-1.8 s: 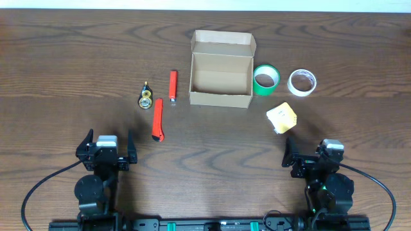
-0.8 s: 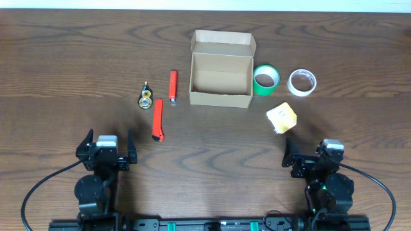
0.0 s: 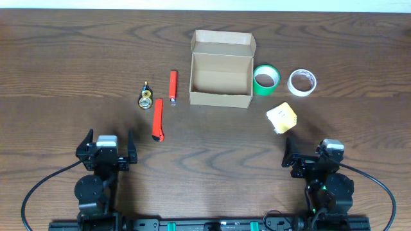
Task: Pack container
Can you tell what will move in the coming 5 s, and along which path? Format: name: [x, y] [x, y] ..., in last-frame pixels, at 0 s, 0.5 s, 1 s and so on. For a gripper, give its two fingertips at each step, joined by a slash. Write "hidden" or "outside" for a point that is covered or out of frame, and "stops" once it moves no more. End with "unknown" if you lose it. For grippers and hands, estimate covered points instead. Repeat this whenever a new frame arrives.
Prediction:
green tape roll: [266, 80] [266, 80] [266, 80] [266, 80] [266, 80] [266, 80] [266, 80] [266, 80] [266, 81] [268, 72] [248, 51]
robot's left gripper: [94, 131]/[129, 132] [95, 130]/[130, 132] [108, 132]/[139, 133] [101, 130]/[135, 128] [99, 93]/[132, 92] [102, 103]/[133, 101] stops
robot's right gripper: [290, 138]/[320, 141] [289, 138]/[320, 141] [280, 143]/[309, 144] [284, 112]/[316, 115] [295, 62]/[323, 65] [282, 66]/[306, 73] [268, 76]/[290, 80] [269, 82]/[290, 85] [275, 86]/[279, 86] [279, 80]/[280, 80] [274, 39]/[274, 39]

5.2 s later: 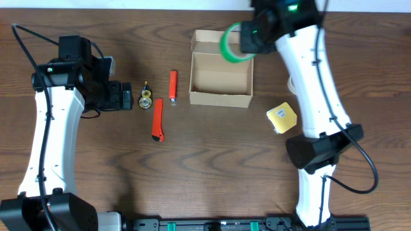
green tape roll: [238, 42] [206, 56] [207, 71] [211, 78] stops
white tape roll: [302, 83] [302, 83] [302, 83] [302, 83] hidden hidden [302, 83] [302, 83] [302, 83] [267, 42] [222, 42]
robot's right gripper: [250, 46]/[250, 46] [219, 57]/[219, 57] [220, 72]/[220, 72] [216, 76]/[226, 74] [221, 61]/[235, 57] [336, 29]/[356, 35] [319, 79]/[334, 84] [307, 87]/[321, 92] [314, 89]/[314, 89] [303, 38]/[303, 38] [218, 42]/[218, 42]

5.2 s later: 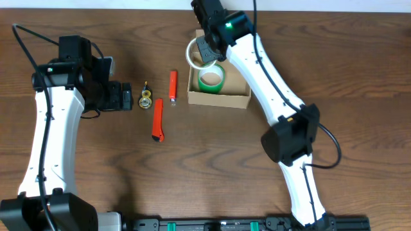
white tape roll: [202, 53] [203, 62] [210, 64] [209, 70] [208, 71] stops
robot's right gripper: [215, 50]/[215, 50] [215, 59]/[215, 59] [222, 60]/[222, 60] [221, 65]/[221, 65] [219, 69]/[219, 69] [216, 73]/[224, 70] [238, 29]/[253, 25] [298, 84]/[314, 85] [277, 107]/[302, 105] [271, 115]/[294, 102] [270, 121]/[293, 108]

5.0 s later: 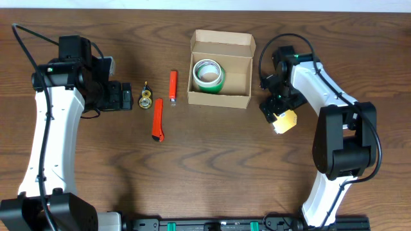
yellow sticky note pack: [282, 118] [281, 121] [279, 122] [283, 111] [274, 79] [237, 55] [220, 51] [213, 64] [205, 77] [208, 75] [208, 73]
robot's right gripper: [270, 121]/[293, 108] [270, 130]/[292, 117] [272, 127]/[289, 118] [276, 115]/[294, 107] [268, 77]/[287, 71] [222, 58]/[240, 49] [210, 53]/[228, 44] [206, 69]/[223, 61] [197, 81]/[215, 72] [198, 80]/[220, 68] [195, 73]/[219, 58]

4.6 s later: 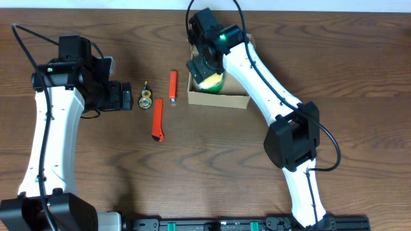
robot's left gripper: [99, 103]/[131, 101] [99, 103]/[131, 102] [99, 103]/[131, 102] [100, 100]/[132, 97] [115, 89]/[143, 80] [120, 83]/[150, 81] [134, 85]/[160, 88] [154, 82]/[178, 89] [161, 85]/[183, 90] [167, 88]/[181, 91] [165, 87]/[181, 90]
robot's right gripper: [196, 75]/[220, 62] [196, 74]/[219, 60] [174, 86]/[194, 71] [270, 5]/outside [334, 17]/[375, 22] [319, 31]/[355, 36] [318, 32]/[354, 36] [318, 34]/[353, 38] [317, 38]/[353, 43] stops

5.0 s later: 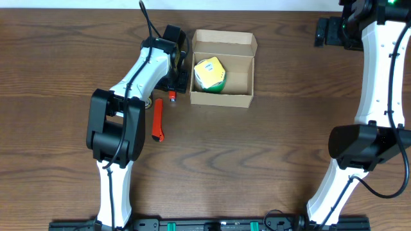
small red stapler: [173, 87] [173, 87] [172, 87] [171, 87] [165, 75] [163, 52] [226, 65] [235, 72] [237, 82] [238, 86] [236, 85]
robot's left gripper: [165, 87]/[181, 90] [165, 90]/[181, 92] [166, 90]/[177, 92] [169, 91]/[173, 92] [163, 86]/[167, 87] [160, 55]/[164, 56] [222, 66]/[226, 68] [229, 74]/[234, 75] [232, 86]/[236, 87] [233, 88]/[240, 89] [229, 88]/[236, 90]

